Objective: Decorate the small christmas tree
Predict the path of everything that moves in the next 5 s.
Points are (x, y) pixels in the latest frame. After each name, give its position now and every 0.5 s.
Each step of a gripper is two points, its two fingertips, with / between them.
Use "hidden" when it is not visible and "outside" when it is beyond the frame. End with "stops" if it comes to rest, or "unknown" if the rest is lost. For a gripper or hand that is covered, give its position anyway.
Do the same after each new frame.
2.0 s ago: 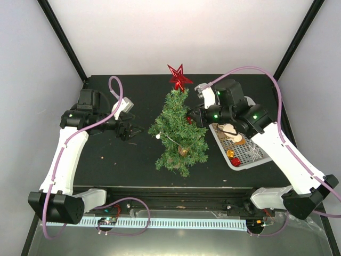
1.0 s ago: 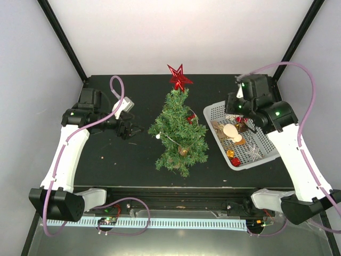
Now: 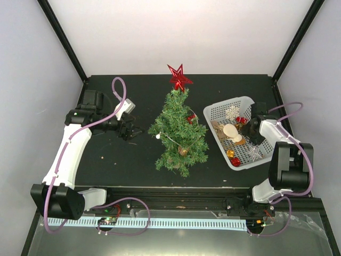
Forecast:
robot's left gripper: (135, 119)/(144, 131) (135, 119)/(144, 131) (135, 121)/(143, 132) (131, 120)/(140, 131) (124, 118)/(135, 130) (120, 106)/(131, 122) (123, 112)/(132, 129) (123, 114)/(132, 129) (126, 116)/(133, 131) stops
robot's right gripper: (248, 135)/(253, 140) (247, 133)/(252, 137) (248, 135)/(249, 136) (253, 133)/(253, 133) (243, 123)/(243, 123) (228, 114)/(228, 114) (229, 117)/(230, 117) (246, 133)/(253, 138) (246, 132)/(253, 137) (246, 130)/(252, 134) (248, 134)/(253, 138)

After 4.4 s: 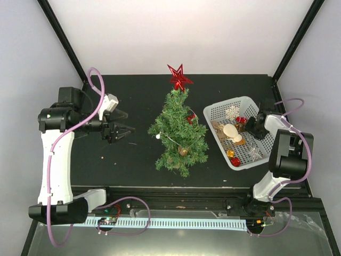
silver berry sprig: (250, 137) (251, 137) (251, 138) hidden hidden (230, 130) (212, 139) (181, 156) (164, 163) (156, 161) (153, 157)
robot's left gripper: (127, 116)/(134, 130) (128, 115)/(134, 130) (128, 117)/(134, 132) (128, 119)/(134, 134) (129, 119)/(134, 134) (127, 113)/(134, 128) (134, 117)/(139, 136) (139, 126)/(138, 143) (144, 140)/(142, 146) (147, 138)/(144, 140) (149, 136)/(143, 142)
robot's right gripper: (246, 130)/(252, 134) (247, 132)/(252, 135) (248, 136)/(254, 140) (244, 135)/(249, 138) (245, 139)/(246, 139) (250, 128)/(251, 128) (211, 126)/(211, 126) (175, 155)/(175, 154) (158, 159)/(158, 159) (151, 159)/(151, 159) (149, 156)/(149, 156)

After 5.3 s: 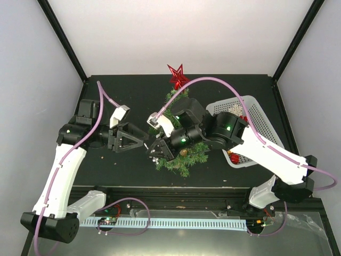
silver berry sprig: (152, 155) (151, 153) (150, 152) (151, 151) (151, 139) (151, 125) (154, 112) (159, 118) (164, 116) (165, 119) (166, 122)
robot's left gripper: (148, 137)/(143, 143) (146, 139)/(142, 144) (145, 142)/(145, 142) (145, 141)/(145, 141) (145, 134)/(145, 134) (146, 114)/(146, 114) (151, 104)/(151, 104) (157, 110)/(157, 110) (163, 108)/(163, 108) (164, 113)/(164, 113) (165, 116)/(165, 117)
robot's right gripper: (148, 154)/(148, 153) (144, 150)/(144, 150) (145, 150)/(145, 150) (144, 149)/(150, 144) (159, 143)/(169, 131) (177, 132)/(189, 121) (193, 125)/(207, 119) (210, 123)/(226, 122) (215, 129)/(230, 129) (216, 130)/(231, 131) (213, 131)/(229, 131)

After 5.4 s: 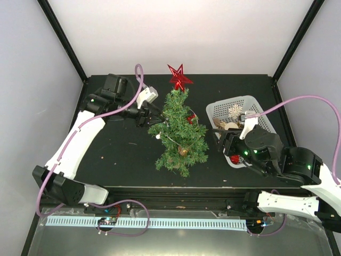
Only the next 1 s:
robot's left gripper: (162, 113)/(164, 120) (130, 92)/(143, 106) (107, 106)/(121, 126)
robot's right gripper: (212, 130)/(228, 130) (208, 126)/(232, 125) (226, 112)/(252, 113)

